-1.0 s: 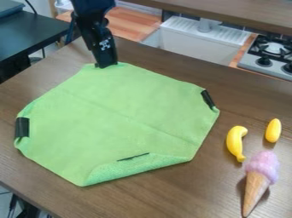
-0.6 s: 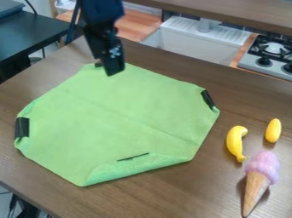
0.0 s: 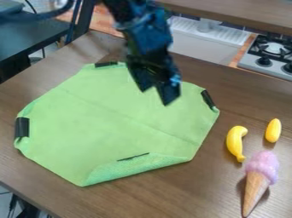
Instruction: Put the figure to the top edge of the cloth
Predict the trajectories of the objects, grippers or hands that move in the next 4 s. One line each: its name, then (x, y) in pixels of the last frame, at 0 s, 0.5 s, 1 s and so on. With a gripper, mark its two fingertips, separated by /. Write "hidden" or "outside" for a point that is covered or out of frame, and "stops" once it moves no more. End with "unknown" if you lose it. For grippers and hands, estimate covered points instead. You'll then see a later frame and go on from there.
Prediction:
pink toy ice cream cone: (259, 179) (259, 179) (259, 179) (259, 180) (260, 181) (255, 176) (228, 144) (201, 112) (185, 93)
black robot gripper: (146, 90)/(171, 103) (192, 109)/(220, 128) (226, 132)/(262, 154) (242, 148)/(278, 172) (245, 160)/(276, 185) (241, 163)/(270, 189) (214, 136)/(243, 153) (187, 109)/(215, 118) (170, 92)/(199, 96)

